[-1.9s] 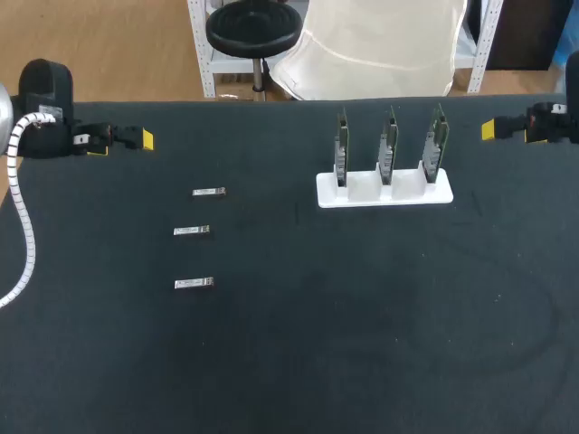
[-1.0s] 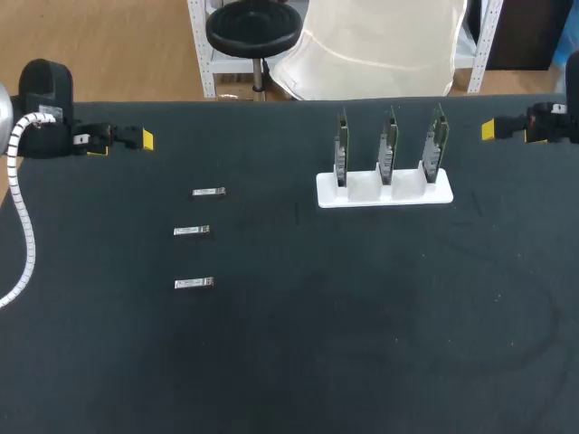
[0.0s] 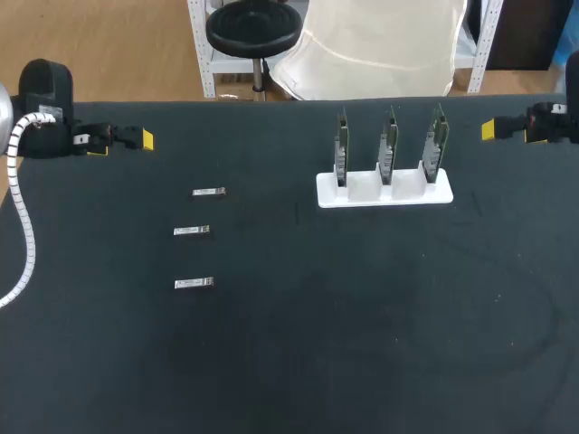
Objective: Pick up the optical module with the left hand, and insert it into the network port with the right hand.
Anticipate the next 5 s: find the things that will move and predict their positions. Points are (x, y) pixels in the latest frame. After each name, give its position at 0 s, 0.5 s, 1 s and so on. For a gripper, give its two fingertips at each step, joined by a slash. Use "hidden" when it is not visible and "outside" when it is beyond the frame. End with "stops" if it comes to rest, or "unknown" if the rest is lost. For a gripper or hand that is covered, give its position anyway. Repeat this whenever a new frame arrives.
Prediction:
silver optical module: (209, 192) (209, 192) (209, 192) (209, 192) (209, 192) (209, 192) (209, 192) (209, 192) (209, 192) (209, 192) (208, 167)
robot's left gripper: (106, 149)/(148, 144) (100, 148)/(143, 145) (93, 119)/(135, 134) (123, 117)/(150, 152) (158, 137)/(160, 179) (185, 156)/(181, 193) (197, 165)/(195, 199) (199, 173)/(195, 211) (201, 177)/(198, 216) (206, 179)/(203, 218) (203, 191)/(201, 209)

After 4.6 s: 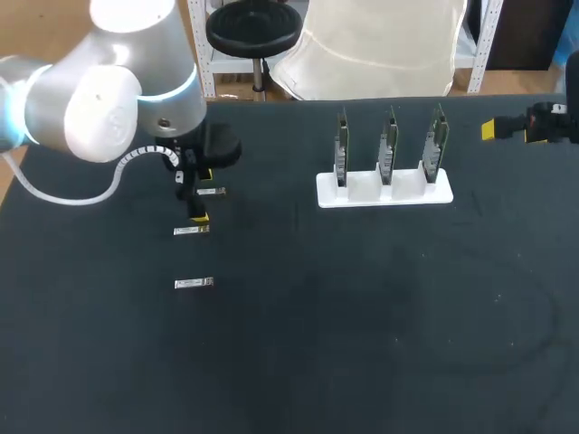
silver optical module: (209, 192) (207, 161) (205, 130) (204, 99) (233, 52) (275, 44) (308, 56) (329, 66) (341, 75) (346, 77) (351, 80)
robot's left gripper: (206, 179)/(203, 218) (202, 194)/(200, 206) (203, 174)/(204, 180) (199, 102)/(203, 106) (229, 60)/(233, 63) (274, 54)/(276, 58) (308, 63)/(309, 67) (330, 72)/(331, 77) (342, 81)/(343, 85) (344, 83)/(345, 87) (351, 86)/(352, 90)

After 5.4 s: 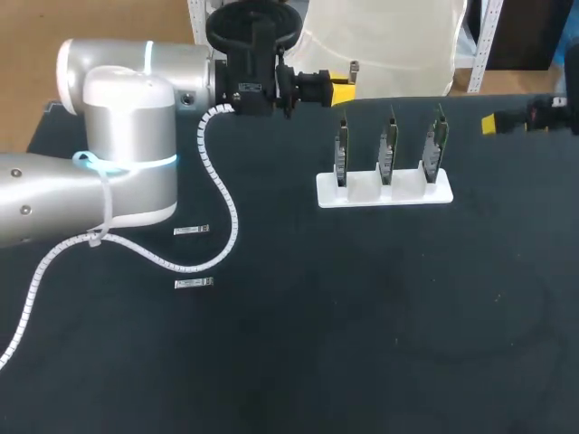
robot's left gripper: (351, 86)/(352, 90) (351, 86)/(353, 90) (351, 86)/(353, 90) (351, 86)/(353, 90) (351, 86)/(353, 90) (351, 86)/(353, 90) (351, 86)/(353, 90) (351, 86)/(353, 90) (351, 83)/(354, 93) (344, 75)/(353, 107) (325, 100)/(332, 133)
robot's right gripper: (487, 128)/(526, 126) (463, 80)/(493, 61) (435, 75)/(439, 47) (412, 87)/(398, 60) (389, 83)/(374, 54) (366, 85)/(353, 56) (358, 84)/(345, 56) (353, 74)/(348, 61) (351, 70)/(349, 65) stops

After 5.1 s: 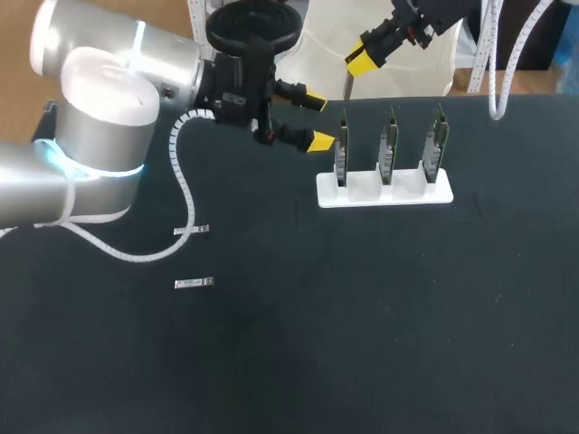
silver optical module: (349, 81) (355, 81) (359, 80) (361, 85) (353, 95) (347, 102) (344, 105) stops
robot's left gripper: (324, 105)/(330, 139) (315, 109)/(321, 143) (323, 114)/(329, 148) stops
robot's right gripper: (350, 69)/(348, 65) (356, 69)/(355, 65) (358, 72)/(356, 67) (361, 73)/(360, 69) (352, 87)/(351, 82) (346, 94)/(345, 90) (345, 96)/(344, 91) (341, 97)/(339, 92) stops

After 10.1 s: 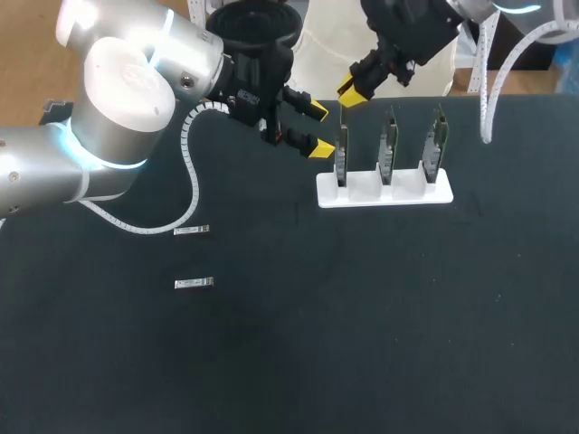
silver optical module: (343, 109) (343, 113) (343, 127) (343, 130) stops
robot's right gripper: (343, 100)/(341, 95) (343, 104)/(342, 99) (343, 108)/(340, 89) (362, 107)/(354, 78) (355, 100)/(351, 87) (346, 103)/(346, 103) (343, 104)/(343, 104) (341, 109)/(341, 109) (341, 112)/(341, 112) (341, 115)/(341, 114) (341, 110)/(341, 110)

